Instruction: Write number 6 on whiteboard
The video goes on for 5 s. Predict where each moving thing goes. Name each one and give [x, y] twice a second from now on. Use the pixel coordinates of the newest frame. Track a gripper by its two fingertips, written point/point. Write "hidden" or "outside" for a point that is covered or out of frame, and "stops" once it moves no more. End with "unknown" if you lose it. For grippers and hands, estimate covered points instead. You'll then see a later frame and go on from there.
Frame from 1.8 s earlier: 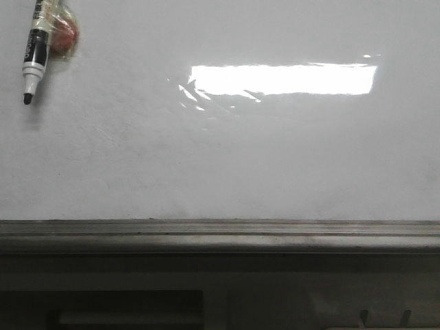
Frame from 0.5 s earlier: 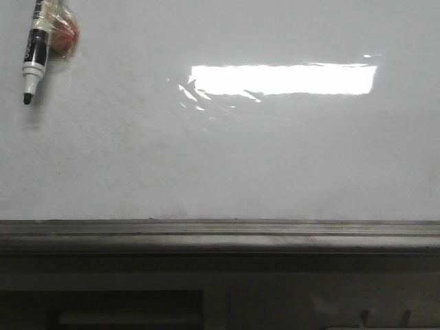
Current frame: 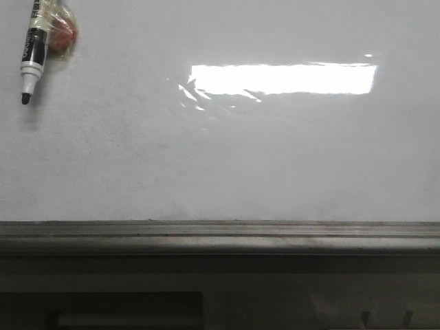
whiteboard marker with taped red magnet: [46, 24] [46, 24] [47, 24] [52, 28] [58, 32] [139, 59] [216, 87] [241, 91] [259, 71] [286, 36] [325, 11]
left gripper: outside outside outside outside [66, 54]/[54, 63] [133, 97]/[117, 102] [201, 135]/[179, 135] [218, 140]/[195, 139] [180, 101]/[158, 100] [100, 24]/[80, 24] [8, 0]/[0, 0]
right gripper: outside outside outside outside outside [390, 0]/[414, 50] [330, 0]/[337, 55] [266, 25]/[282, 61] [259, 32]/[285, 46] [300, 8]/[322, 11] outside

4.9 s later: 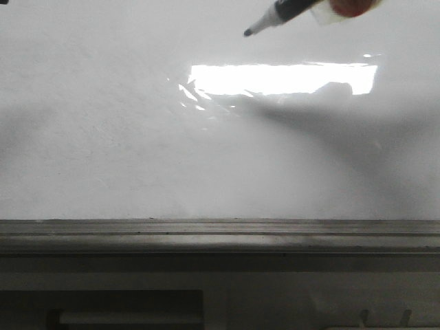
whiteboard marker with taped red magnet: [330, 0] [311, 44] [324, 51] [316, 30] [294, 9] [261, 21] [242, 30] [234, 25] [184, 21] [76, 21] [87, 26]
left gripper: [8, 0]/[0, 0] outside outside outside outside [172, 4]/[140, 8] [204, 53]/[175, 53] [214, 76]/[190, 73] [172, 67]/[151, 68] [84, 57]/[67, 65] [96, 61]/[78, 68]
right gripper: outside [311, 22]/[331, 36] [335, 12]/[355, 25] [330, 2]/[349, 7] outside outside outside outside [268, 0]/[285, 6] outside outside

